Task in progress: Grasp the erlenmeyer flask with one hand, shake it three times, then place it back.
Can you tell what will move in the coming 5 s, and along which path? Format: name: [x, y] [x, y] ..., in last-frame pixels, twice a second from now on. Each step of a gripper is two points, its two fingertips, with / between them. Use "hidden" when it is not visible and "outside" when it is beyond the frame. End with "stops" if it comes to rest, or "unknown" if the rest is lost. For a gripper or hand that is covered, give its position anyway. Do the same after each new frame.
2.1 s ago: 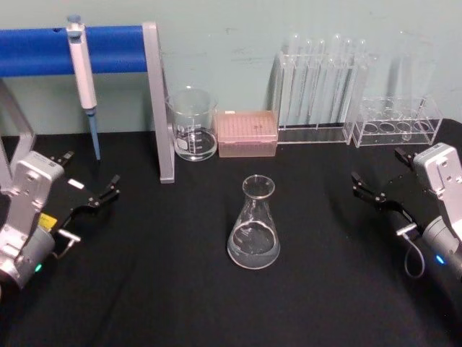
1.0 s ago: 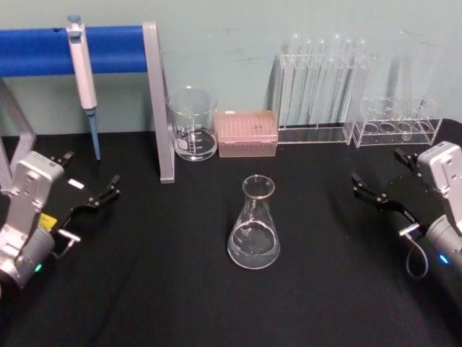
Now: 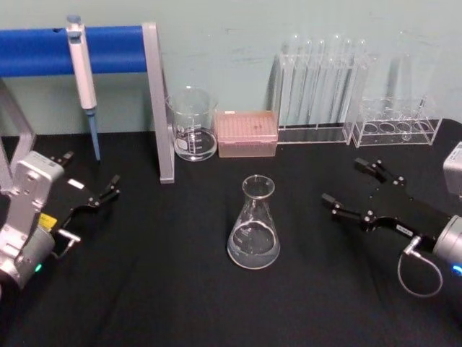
robot's right gripper: [327, 199]/[358, 165] [301, 212]/[326, 174] [279, 217]/[300, 178] [262, 215]/[282, 178] [254, 213]/[273, 178] [249, 214]/[266, 179] [247, 214]/[264, 179] [247, 214]/[264, 179] [247, 214]/[264, 179] [248, 212]/[263, 180] [251, 204]/[259, 188]

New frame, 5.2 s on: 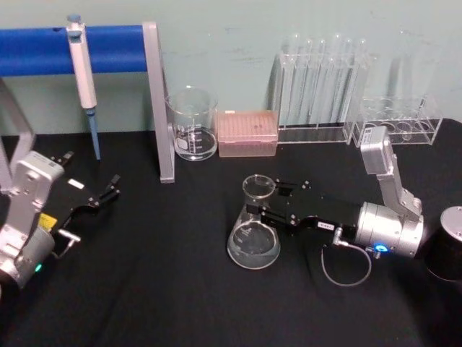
glass erlenmeyer flask: [255, 227] [256, 225] [266, 189] [292, 147] [304, 131] [274, 143] [243, 158] [237, 163] [281, 139] [312, 134] [329, 133]
robot's right gripper: [251, 204]/[259, 188] [253, 201]/[261, 185] [265, 158]/[276, 144] [297, 106]/[314, 95] [313, 101]/[331, 92] [277, 113]/[293, 100] [231, 140]/[243, 122] [235, 136]/[248, 119] [292, 107]/[308, 95] [351, 100]/[370, 91] [329, 103]/[346, 93]

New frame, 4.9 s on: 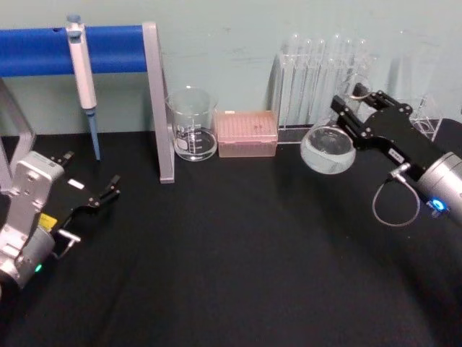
glass erlenmeyer flask: [336, 131] [299, 140] [261, 149] [264, 143] [329, 124] [335, 126] [294, 141] [247, 160] [252, 167] [255, 186] [257, 203]
robot's right gripper: [339, 102]/[357, 92] [263, 123]/[277, 108] [230, 135]/[241, 118] [268, 113]/[282, 99] [345, 92]/[363, 82] [350, 94]/[368, 85] [278, 119]/[292, 106] [249, 132]/[261, 117] [252, 140]/[263, 125] [253, 162]/[263, 147] [255, 180]/[264, 164]

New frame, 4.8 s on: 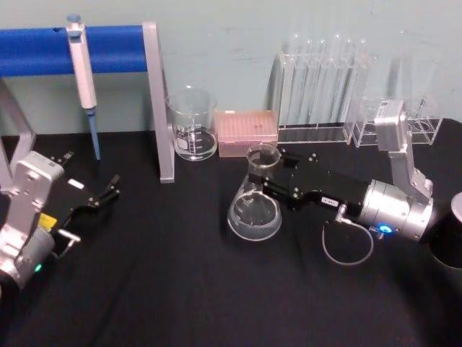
glass erlenmeyer flask: [257, 197] [257, 210] [255, 216] [256, 220] [255, 221] stops
robot's right gripper: [255, 173]/[264, 158] [254, 186]/[263, 171] [252, 192]/[261, 177] [252, 196]/[261, 181] [250, 198]/[259, 183] [251, 199]/[259, 184] [251, 199]/[260, 184] [251, 201]/[260, 184] [247, 209]/[265, 177] [247, 209]/[265, 176] [250, 217]/[267, 183]

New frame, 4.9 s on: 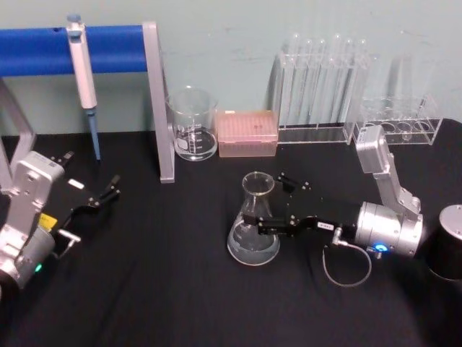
robot's right gripper: [248, 215]/[265, 181] [263, 224]/[280, 190] [297, 217]/[317, 186] [316, 143]/[349, 119] [317, 142]/[357, 123] [317, 165]/[355, 150] stops

